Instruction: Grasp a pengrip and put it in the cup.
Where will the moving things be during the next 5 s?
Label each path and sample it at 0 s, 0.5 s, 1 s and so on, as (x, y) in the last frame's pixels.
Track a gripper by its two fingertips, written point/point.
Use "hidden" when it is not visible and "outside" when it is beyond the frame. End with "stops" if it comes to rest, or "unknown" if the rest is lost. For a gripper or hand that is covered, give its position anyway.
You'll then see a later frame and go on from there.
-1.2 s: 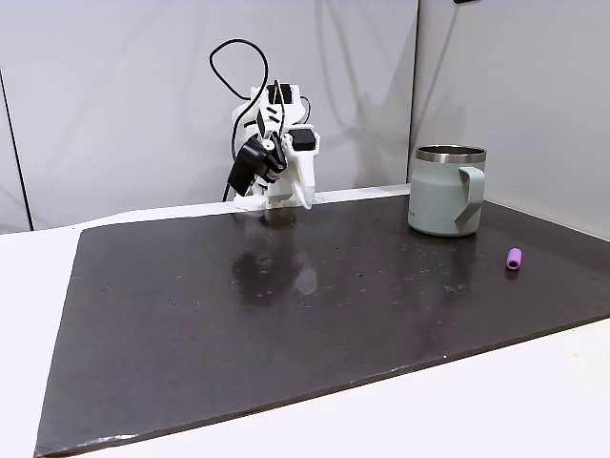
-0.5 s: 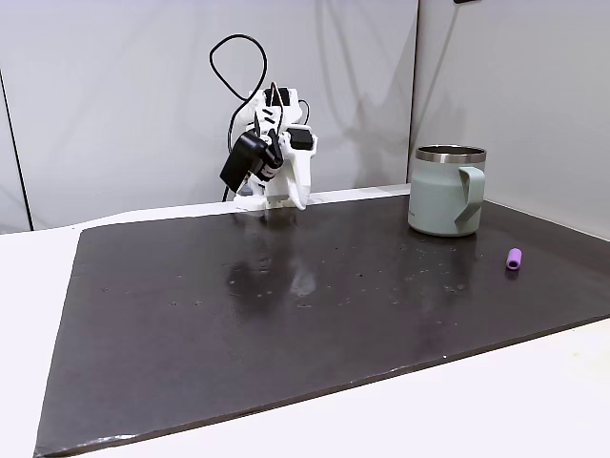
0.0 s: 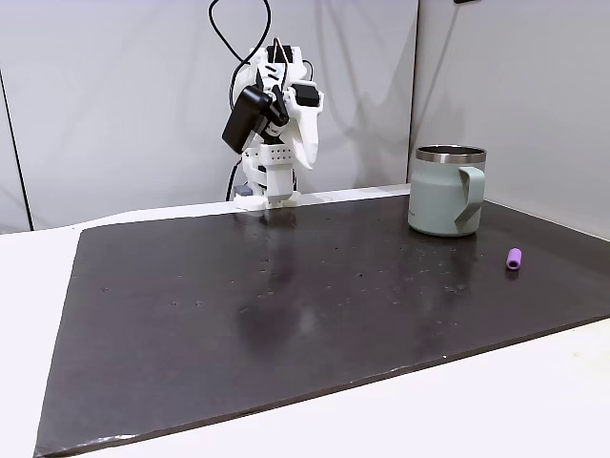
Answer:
purple pen grip: (514, 259) (514, 259) (514, 259) (514, 259) (514, 259) (514, 259) (516, 260) (510, 215) (505, 171) (496, 142) (479, 137)
white robot gripper: (308, 169)/(313, 167) (334, 186)/(339, 184) (396, 213)/(401, 211) (465, 229)/(471, 226) (486, 244)/(513, 237) (496, 254)/(529, 246) (505, 262)/(532, 256) (501, 218)/(521, 212) (496, 174)/(510, 168) (487, 145)/(498, 138) (471, 137)/(486, 130)

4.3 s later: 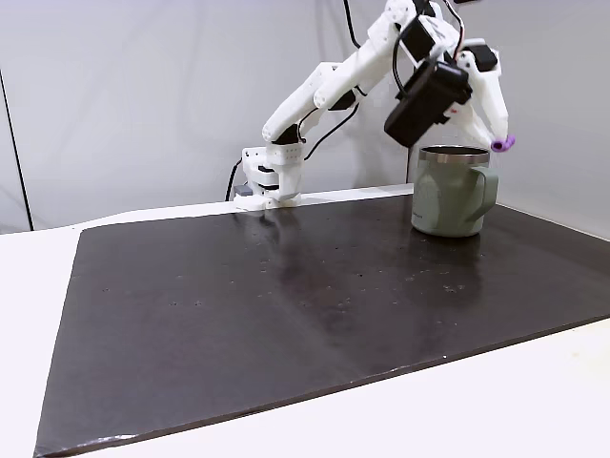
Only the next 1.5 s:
purple pen grip: (502, 144) (485, 139) (469, 135) (452, 130)
white robot gripper: (494, 148)/(503, 141) (478, 140)/(491, 133) (461, 133)/(478, 125) (445, 125)/(466, 117)

